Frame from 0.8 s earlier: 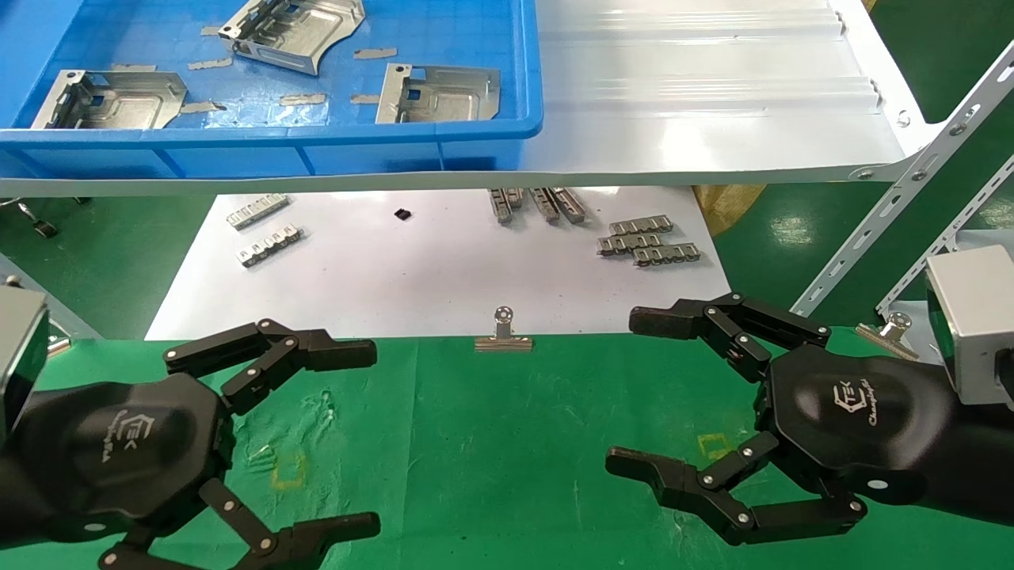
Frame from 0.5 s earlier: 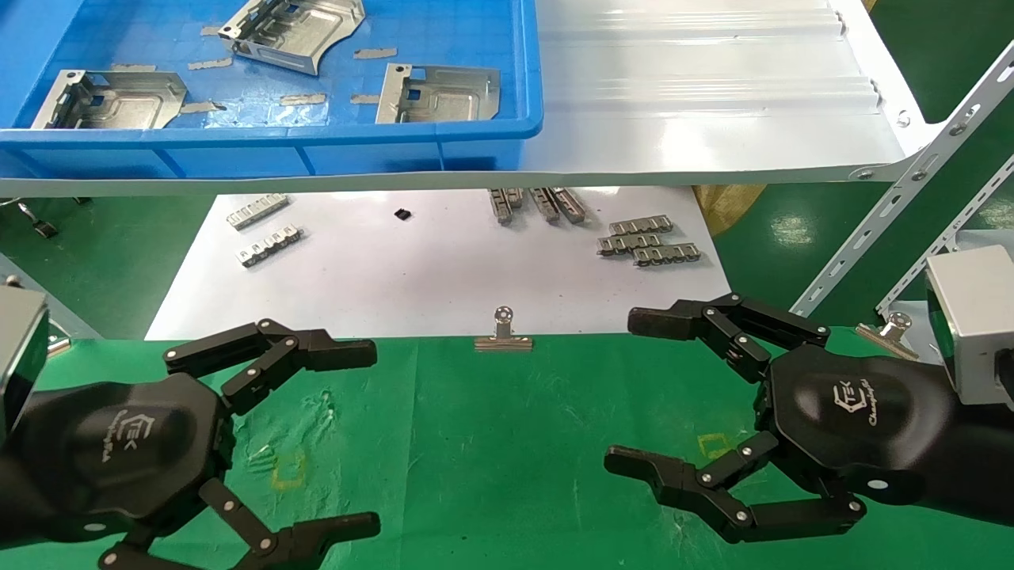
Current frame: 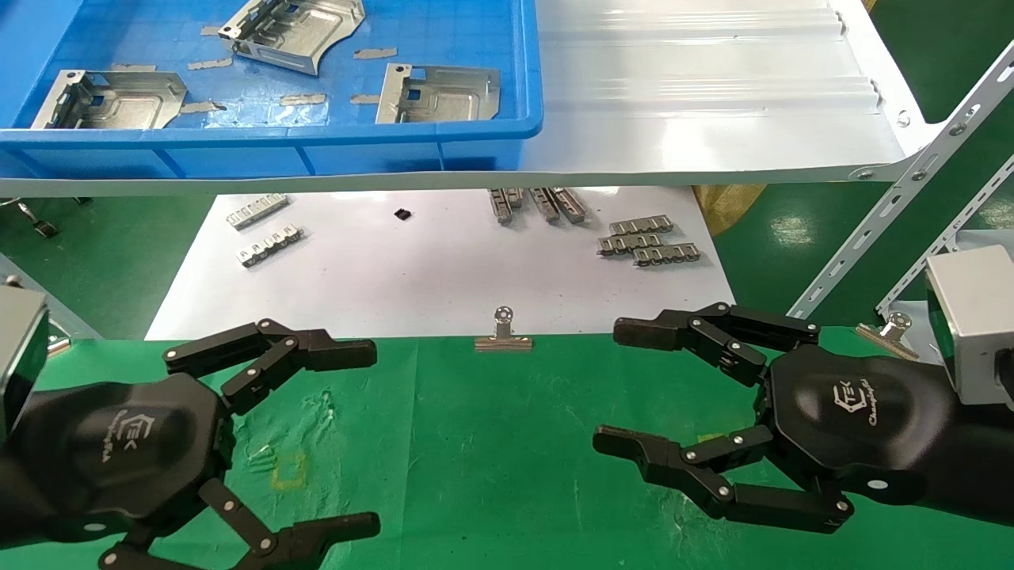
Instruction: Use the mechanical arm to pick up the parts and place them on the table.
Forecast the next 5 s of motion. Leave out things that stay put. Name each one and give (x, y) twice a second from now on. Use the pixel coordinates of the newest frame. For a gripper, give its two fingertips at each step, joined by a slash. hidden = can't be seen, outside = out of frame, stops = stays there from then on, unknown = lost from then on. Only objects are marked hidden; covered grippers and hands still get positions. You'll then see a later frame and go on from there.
stamped metal bracket: (295, 27) (295, 27) (295, 27) (295, 27) (295, 27) (296, 28) (304, 25) (331, 42) (352, 247) (285, 415) (271, 480)
left black gripper: (374, 353)/(377, 524) (367, 291)/(382, 445) (354, 106)/(372, 187) (311, 0)/(325, 23) (285, 0)/(294, 13) (284, 0)/(290, 10) (285, 0)/(290, 8) outside (377, 163)/(384, 185) (318, 337)/(325, 366) (305, 416)/(307, 440)
right black gripper: (615, 331)/(596, 439) (601, 355)/(591, 405) (595, 369)/(591, 386) (594, 372)/(593, 383) (594, 372)/(593, 383) (594, 372)/(593, 383) (594, 372)/(593, 383) (594, 372)/(592, 383) (595, 367)/(590, 390) (604, 347)/(590, 415) (620, 326)/(599, 447)

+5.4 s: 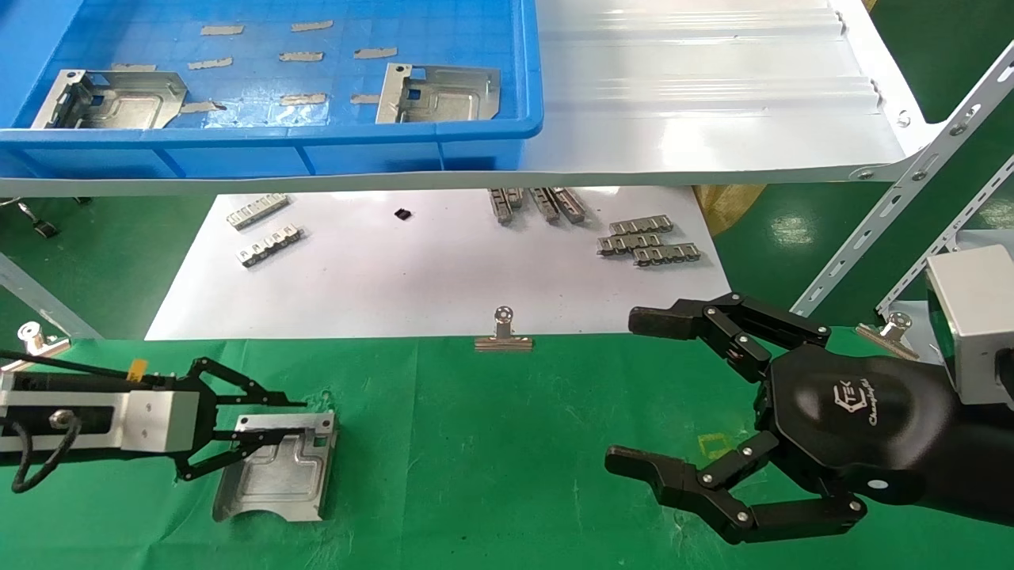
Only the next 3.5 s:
left black gripper: (306, 404)/(304, 431) (296, 367)/(304, 421) (280, 358)/(298, 434) (311, 331)/(331, 423) (336, 318)/(353, 423) (357, 323)/(369, 453) (380, 364)/(380, 548) (376, 358)/(379, 532)

